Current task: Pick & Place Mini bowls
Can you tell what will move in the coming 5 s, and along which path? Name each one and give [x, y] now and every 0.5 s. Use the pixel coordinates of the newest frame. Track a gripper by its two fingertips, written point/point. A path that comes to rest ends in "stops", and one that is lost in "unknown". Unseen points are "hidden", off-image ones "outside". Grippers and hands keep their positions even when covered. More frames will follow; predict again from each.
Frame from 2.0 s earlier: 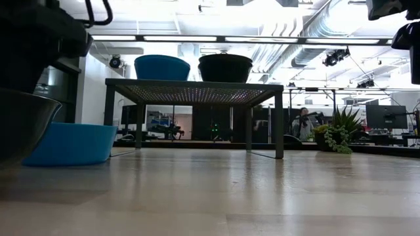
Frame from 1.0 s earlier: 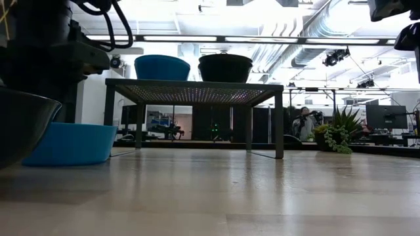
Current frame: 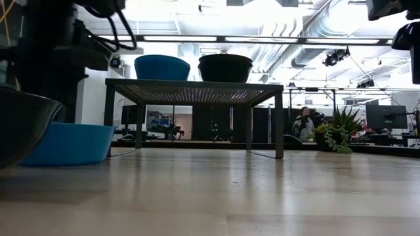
blue bowl: [64, 144] [64, 144] [64, 144] [64, 144] [62, 144] [55, 145] [46, 145] [49, 122] [75, 64] [128, 34] [161, 21]
glossy black bowl: [12, 128] [12, 128] [12, 128] [12, 128] [12, 128] [12, 128] [8, 126] [3, 123] stops
robot's left gripper: [47, 113]/[58, 116] [73, 118]/[79, 119] [72, 117]/[71, 118] [32, 114]/[28, 114] [20, 117]/[26, 119] [18, 140]/[25, 143] [24, 140]/[24, 140] [57, 117]/[57, 117] [82, 64]/[82, 64] [142, 20]/[142, 20] [155, 32]/[155, 32]

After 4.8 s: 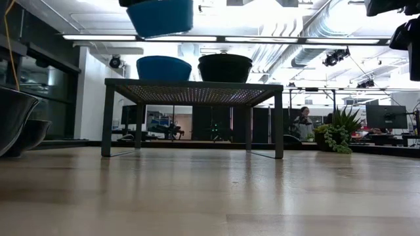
blue bowl: [160, 15] [161, 31] [162, 47] [164, 56] [166, 62] [167, 66] stops
robot's left gripper: [153, 25]/[153, 25] [155, 40]/[155, 40] [155, 52]/[155, 52] [158, 60]/[158, 60] [160, 66]/[160, 66] [159, 68]/[160, 67] [163, 64]/[166, 59] [173, 48]/[175, 44] [174, 39]/[174, 39] [210, 7]/[210, 7] [208, 7]/[208, 7]

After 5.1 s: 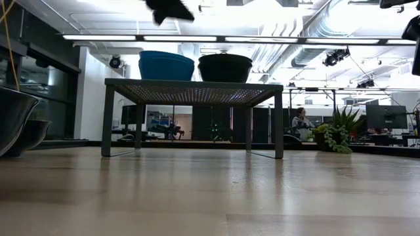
robot's left gripper: [198, 15]/[198, 15] [172, 48]/[172, 48] [167, 53]/[167, 53] [167, 48]/[167, 48] [157, 9]/[157, 9] outside outside outside outside outside outside
robot's right gripper: outside/[417, 74] outside/[412, 73] outside/[412, 73] outside/[412, 73] outside/[412, 73] outside/[411, 73] outside/[411, 72] outside/[409, 72] [418, 64]/[407, 71] [417, 63]/[406, 71] outside/[409, 71]

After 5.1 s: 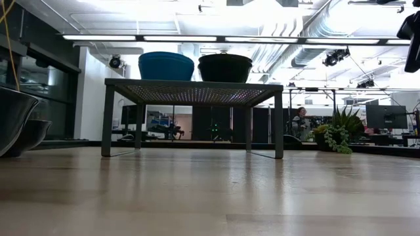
blue bowl: [166, 66] [166, 66] [166, 66] [166, 66] [166, 66] [166, 66] [166, 66] [166, 66] [166, 66] [162, 66] [156, 65]
blue bowl: [166, 71] [166, 71] [166, 71] [166, 71] [166, 71] [166, 71] [166, 71] [166, 71] [166, 71] [162, 70] [156, 69]
blue bowl: hidden hidden hidden hidden hidden hidden [127, 4] [155, 24] [164, 43] [160, 47] [156, 54]
robot's left gripper: outside outside outside outside outside [64, 13]/[64, 13] outside [144, 24]/[144, 24] [155, 49]/[155, 49] [144, 53]/[144, 53] [144, 54]/[144, 54]
robot's right gripper: outside/[410, 71] outside/[410, 70] outside/[409, 70] [417, 61]/[406, 70] [418, 62]/[406, 70] [416, 61]/[404, 69] [413, 61]/[401, 69] [414, 61]/[402, 69] stops

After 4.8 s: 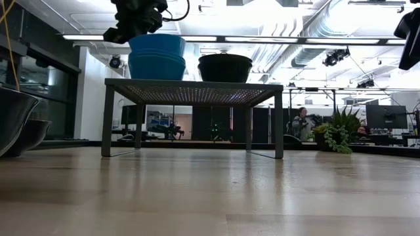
blue bowl: [157, 49] [155, 60] [155, 62] [155, 62] [155, 62] [155, 62] [155, 62] [156, 62] [159, 63] [163, 64] [163, 64]
robot's left gripper: [145, 53]/[145, 53] [142, 56]/[145, 54] [145, 48]/[152, 42] [129, 20]/[130, 11] [83, 28]/[80, 20] [28, 67]/[30, 64] [24, 103]/[24, 105] [29, 110]/[28, 113] [46, 116]/[41, 117] [36, 125]/[26, 125] [33, 125]/[26, 125]
robot's right gripper: [414, 58]/[403, 68] [418, 58]/[408, 68] [418, 55]/[408, 67] [418, 55]/[408, 67] [415, 56]/[405, 67] [409, 57]/[400, 67] [405, 57]/[397, 66] stops

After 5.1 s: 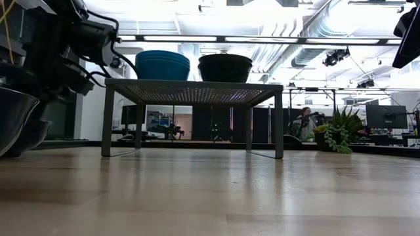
glossy black bowl: [16, 138] [12, 137] [17, 133] [20, 121] [24, 117] [19, 112] [9, 106] [25, 96] [80, 66] [154, 64] [198, 62]
robot's left gripper: [32, 125]/[28, 125] [23, 124]/[23, 124] [27, 108]/[27, 108] [30, 99]/[30, 99] [34, 96]/[34, 96] [30, 92]/[30, 92] [19, 89]/[19, 89] [31, 85]/[31, 85] [88, 68]/[88, 68] [139, 61]/[139, 61] [199, 47]/[199, 47]
robot's right gripper: [403, 56]/[396, 66] [404, 56]/[397, 66] [404, 56]/[397, 66] [404, 56]/[397, 66] [404, 56]/[397, 66] [405, 56]/[397, 66] [405, 56]/[397, 66] [410, 57]/[402, 67] [414, 47]/[399, 61] outside/[396, 15] outside

